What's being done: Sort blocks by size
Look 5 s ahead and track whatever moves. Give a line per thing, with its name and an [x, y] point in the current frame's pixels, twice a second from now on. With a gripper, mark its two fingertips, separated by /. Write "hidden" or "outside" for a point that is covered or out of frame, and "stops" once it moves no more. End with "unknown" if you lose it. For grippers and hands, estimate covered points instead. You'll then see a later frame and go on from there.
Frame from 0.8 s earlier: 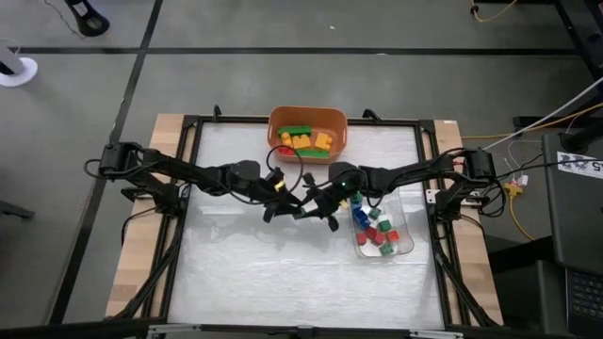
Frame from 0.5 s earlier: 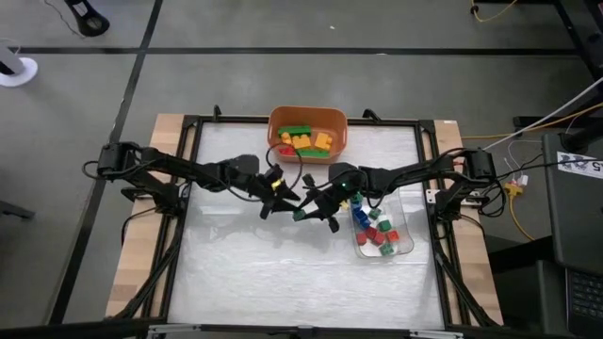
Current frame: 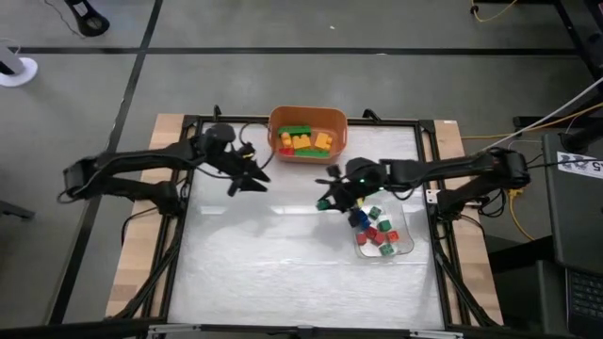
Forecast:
small green block: [323, 204] [347, 200] [370, 197] [376, 195] stops
robot's left gripper: [271, 183]/[268, 191] [253, 173]/[250, 183] [250, 174]/[247, 185] [239, 180]/[235, 192] stops
robot's right gripper: [318, 209]/[316, 202] [361, 199]/[361, 193] [367, 206]/[369, 192] [382, 190]/[384, 175] [386, 191]/[387, 177] [381, 197]/[381, 183] [376, 199]/[375, 184] [376, 206]/[375, 192] [378, 201]/[377, 186] stops

